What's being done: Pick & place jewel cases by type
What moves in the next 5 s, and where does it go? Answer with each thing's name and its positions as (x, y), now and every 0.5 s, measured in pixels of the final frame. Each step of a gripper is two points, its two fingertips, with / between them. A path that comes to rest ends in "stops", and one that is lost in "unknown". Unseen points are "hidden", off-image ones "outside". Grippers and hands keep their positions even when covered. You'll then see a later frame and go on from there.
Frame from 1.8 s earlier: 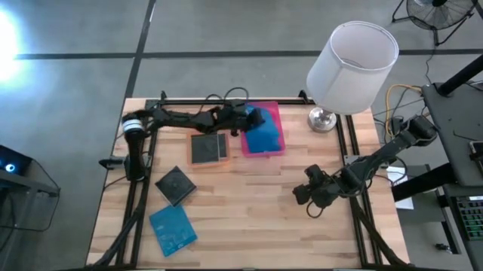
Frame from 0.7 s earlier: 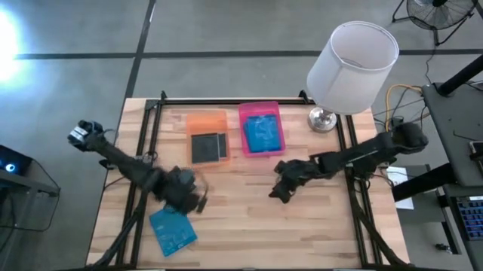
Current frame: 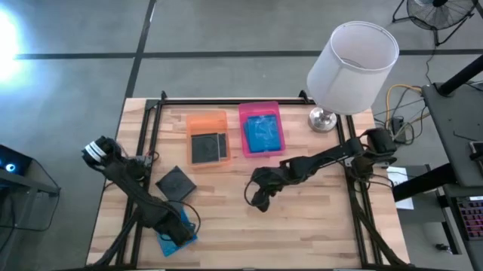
blue jewel case: (173, 230) (208, 217) (215, 213) (222, 208) (229, 204) (230, 196) (269, 139) (263, 126) (261, 133) stops
robot's left gripper: (170, 232)/(177, 234) (209, 214)/(215, 216) (190, 223)/(197, 224) (198, 220)/(205, 219) (215, 213)/(220, 211) (219, 208)/(224, 208) (210, 190)/(214, 190) (209, 177)/(212, 178) (200, 176)/(204, 177) (175, 177)/(182, 178) (170, 165)/(171, 165)
robot's right gripper: (252, 203)/(256, 195) (255, 205)/(260, 198) (247, 206)/(252, 200) (236, 211)/(242, 205) (231, 211)/(236, 207) (233, 204)/(234, 203) (267, 149)/(267, 149) (258, 131)/(258, 131) (261, 134)/(267, 133) (264, 150)/(270, 143) (251, 179)/(255, 174)

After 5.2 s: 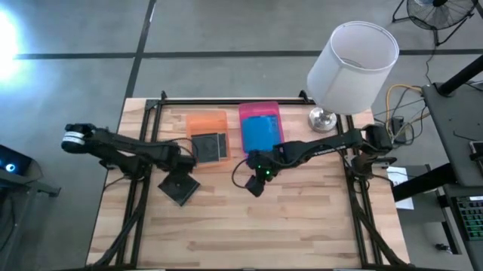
black jewel case: (179, 186) (180, 187) (188, 194) (189, 194) (194, 194) (201, 197) (201, 197) (201, 197) (205, 200) (213, 206) (216, 208)
robot's left gripper: (170, 164)/(170, 164) (177, 171)/(177, 171) (195, 185)/(195, 185) (197, 196)/(197, 196) (207, 202)/(207, 202) (234, 205)/(234, 205) (188, 187)/(188, 187) (185, 180)/(185, 180) (188, 187)/(188, 187) (191, 205)/(191, 205) (201, 217)/(201, 217)
robot's right gripper: (250, 184)/(254, 180) (247, 183)/(249, 180) (247, 183)/(249, 180) (247, 184)/(249, 182) (248, 184)/(249, 182) (258, 192)/(259, 190) (253, 196)/(253, 194) (253, 199)/(253, 197) (247, 211)/(248, 209) (232, 215)/(237, 211) (225, 210)/(233, 208)

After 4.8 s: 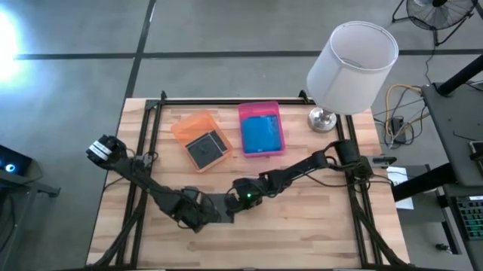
black jewel case: (217, 208) (216, 209) (211, 208) (215, 207) (218, 205) (226, 180) (217, 145) (205, 143) (205, 147) stops
robot's left gripper: (199, 214)/(199, 214) (199, 217)/(199, 217) (200, 218)/(200, 218) (202, 218)/(202, 218) (207, 214)/(207, 214) (199, 204)/(199, 204) (189, 169)/(189, 169) (177, 151)/(177, 151) (177, 152)/(177, 152) (183, 162)/(183, 162) (192, 157)/(192, 157)
robot's right gripper: (226, 212)/(234, 209) (224, 211)/(231, 207) (221, 212)/(226, 207) (218, 212)/(223, 207) (222, 211)/(223, 210) (229, 190)/(229, 190) (218, 152)/(219, 153) (203, 147)/(205, 149) (205, 167)/(213, 167) (222, 183)/(227, 178) (236, 170)/(237, 166)

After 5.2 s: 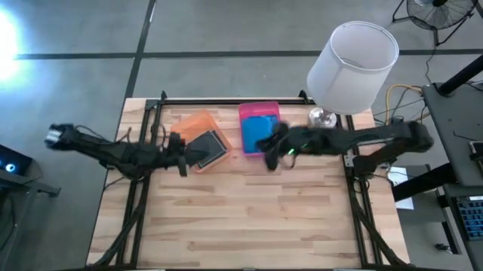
robot's left gripper: (207, 152)/(207, 152) (191, 138)/(191, 138) (182, 144)/(182, 144) (190, 157)/(190, 157) stops
robot's right gripper: (252, 148)/(254, 146) (285, 140)/(285, 138) (300, 147)/(299, 145) (301, 150)/(301, 148) (307, 154)/(306, 152) (312, 160)/(310, 157) (304, 165)/(304, 163) (304, 166)/(303, 164) (308, 169)/(307, 166) stops

